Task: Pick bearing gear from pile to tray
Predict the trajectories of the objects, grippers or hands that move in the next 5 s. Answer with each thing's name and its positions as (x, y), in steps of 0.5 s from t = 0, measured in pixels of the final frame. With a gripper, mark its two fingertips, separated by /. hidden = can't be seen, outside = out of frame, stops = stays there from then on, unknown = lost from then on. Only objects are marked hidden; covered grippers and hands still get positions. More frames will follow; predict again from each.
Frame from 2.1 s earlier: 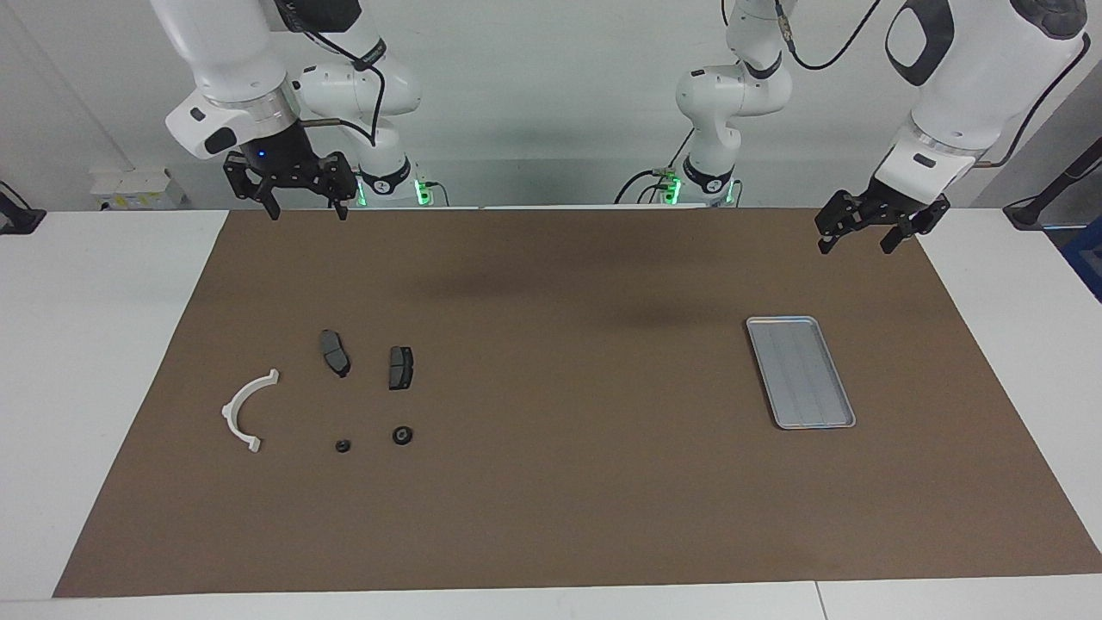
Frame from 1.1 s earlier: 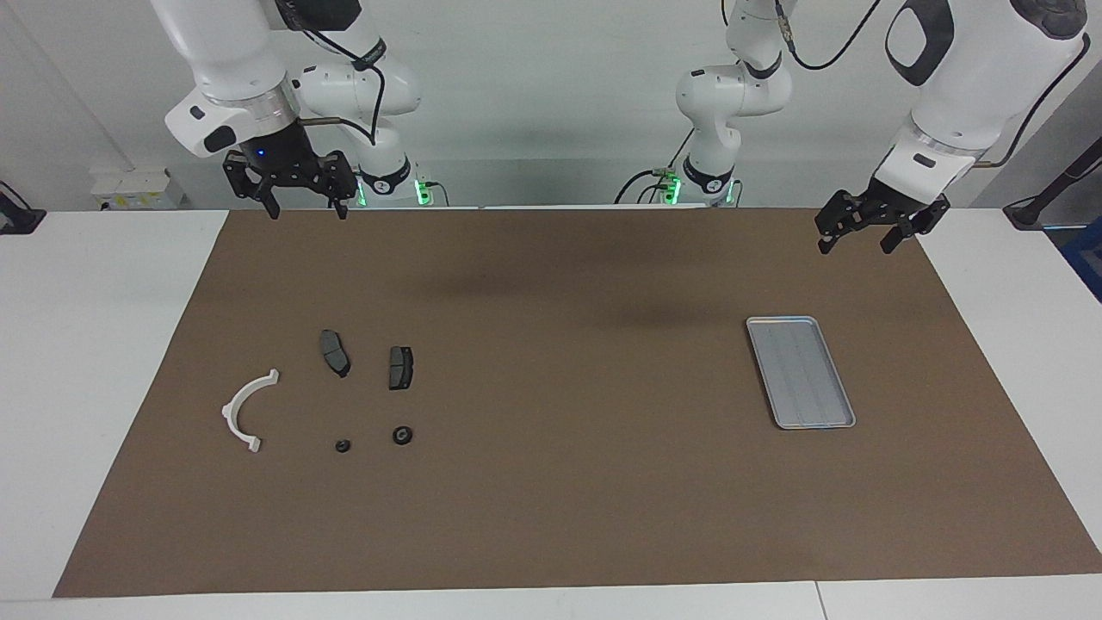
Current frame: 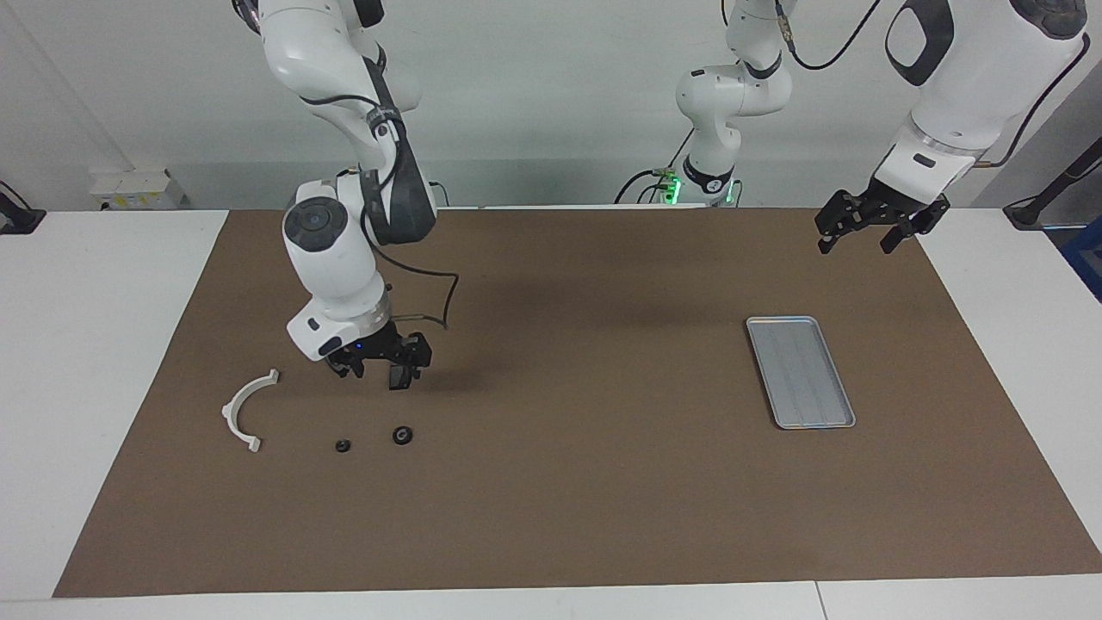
larger black bearing gear: (401, 436) (401, 436) (401, 436) (401, 436) (401, 436) (401, 436) (399, 433) (450, 378) (582, 311) (593, 329) (603, 347)
robot's left gripper: (827, 249)/(885, 248) (827, 249)/(885, 248) (827, 249)/(885, 248) (830, 253)/(887, 250) (829, 251)/(886, 248) (826, 250)/(882, 245) (823, 250)/(879, 245) (821, 251)/(877, 245) (815, 253)/(871, 247) (804, 252)/(860, 248) (806, 253)/(862, 248)
robot's right gripper: (362, 374)/(414, 375) (372, 420)/(422, 425) (374, 427)/(423, 434) (374, 430)/(418, 437) (378, 430)/(418, 437) (389, 433)/(409, 437) (388, 431)/(406, 434) (418, 365)/(438, 369) (573, 306)/(590, 315) (604, 340)/(619, 348) (598, 348)/(612, 357)

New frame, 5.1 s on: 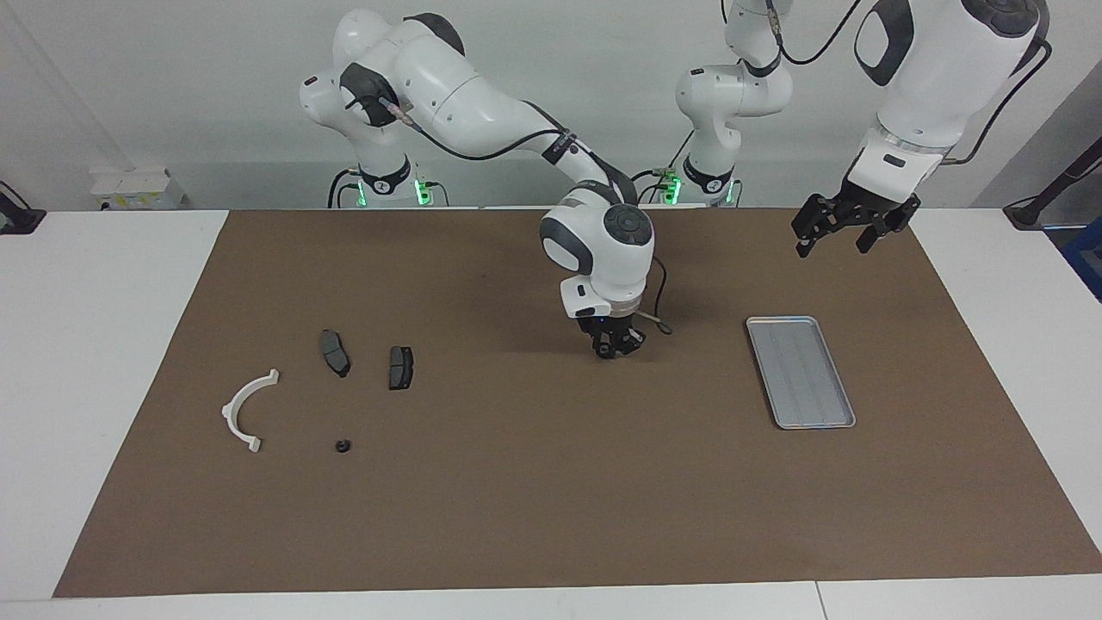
larger black bearing gear: (604, 350) (601, 351) (601, 351) (601, 351) (601, 351) (601, 351) (601, 351) (601, 351) (601, 351) (619, 358) (704, 370)
smaller black bearing gear: (343, 446) (343, 446) (343, 446) (343, 446) (343, 446) (343, 446) (343, 446) (343, 446) (343, 447) (336, 428) (350, 366)
robot's left gripper: (806, 253)/(861, 248) (802, 255)/(858, 250) (722, 291)/(773, 287) (658, 327)/(707, 324) (599, 342)/(644, 337) (588, 354)/(633, 349) (581, 356)/(624, 351) (579, 355)/(623, 350) (585, 356)/(623, 351) (598, 359)/(614, 357) (697, 379)/(715, 377)
robot's right gripper: (597, 348)/(612, 357) (566, 342)/(603, 366) (439, 374)/(489, 394) (336, 399)/(386, 417) (306, 417)/(352, 434) (312, 433)/(359, 448) (317, 443)/(363, 457) (323, 445)/(362, 456) (333, 450)/(353, 456) (332, 446)/(344, 449) (323, 359)/(338, 361)

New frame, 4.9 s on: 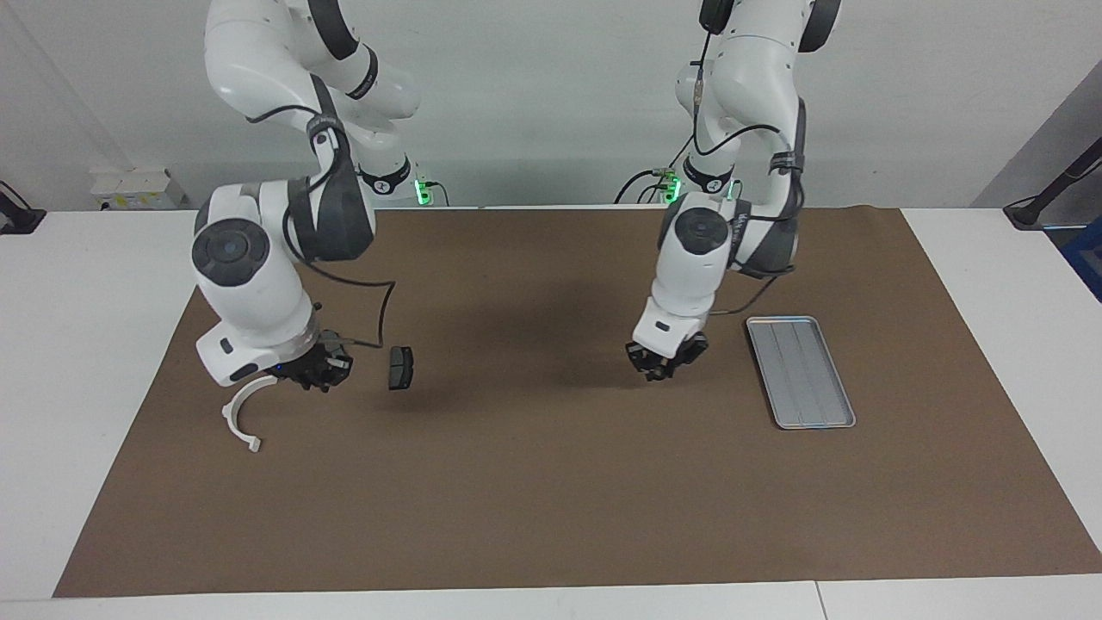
larger black bearing gear: (654, 372) (823, 366) (813, 350) (787, 341) (781, 345) stops
smaller black bearing gear: (320, 384) (428, 324) (545, 334) (573, 358) stops
robot's left gripper: (643, 377)/(660, 374) (821, 371)/(841, 370) (810, 353)/(828, 354) (786, 344)/(803, 345) (772, 350)/(788, 351) (784, 343)/(824, 347) (697, 351)/(739, 349) (598, 326)/(637, 322) (572, 351)/(610, 346) (567, 362)/(604, 358) (555, 356)/(591, 352)
robot's right gripper: (310, 388)/(324, 390) (421, 321)/(433, 325) (537, 332)/(547, 338) (565, 357)/(574, 363) (564, 360)/(575, 367) (546, 352)/(582, 377) (440, 389)/(483, 412) (386, 396)/(435, 412) (350, 400)/(403, 409) (293, 381)/(351, 382) (268, 293)/(329, 294)

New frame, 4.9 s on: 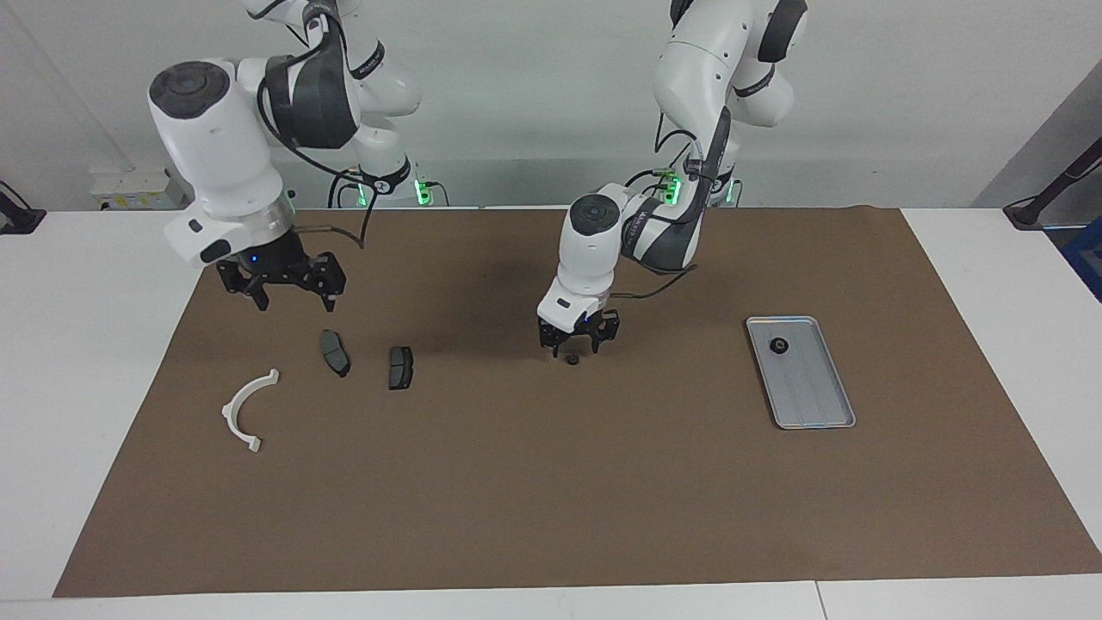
smaller black bearing gear: (572, 360) (572, 360) (572, 360) (572, 360) (572, 360) (572, 360) (573, 361) (575, 363) (620, 370) (715, 377) (810, 378)
robot's left gripper: (555, 356)/(591, 352) (557, 357)/(593, 353) (561, 358)/(588, 354) (558, 358)/(586, 355) (559, 363)/(587, 360) (558, 363)/(586, 361) (562, 365)/(582, 363) (567, 365)/(578, 364) (594, 373)/(606, 371) (714, 378)/(726, 377) (831, 378)/(844, 378)
robot's right gripper: (267, 308)/(328, 309) (275, 243)/(337, 243) (275, 237)/(336, 238) (275, 237)/(336, 238) (274, 236)/(335, 236) (268, 234)/(329, 235) stops

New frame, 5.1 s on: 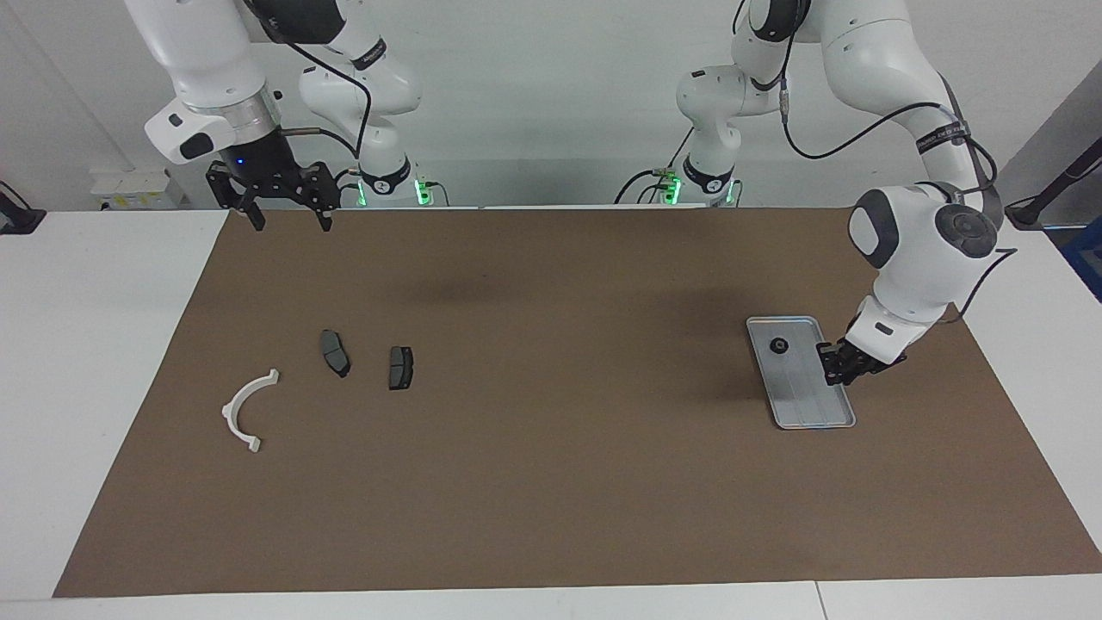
smaller black bearing gear: (832, 379) (805, 391) stops
robot's left gripper: (831, 382)/(844, 381) (805, 395)/(817, 395) (795, 393)/(807, 393) (794, 383)/(841, 382) (854, 308)/(909, 305) (838, 252)/(893, 250) (783, 235)/(840, 239) (782, 232)/(838, 235) (803, 235)/(859, 236) (820, 232)/(872, 232) (816, 231)/(873, 231)

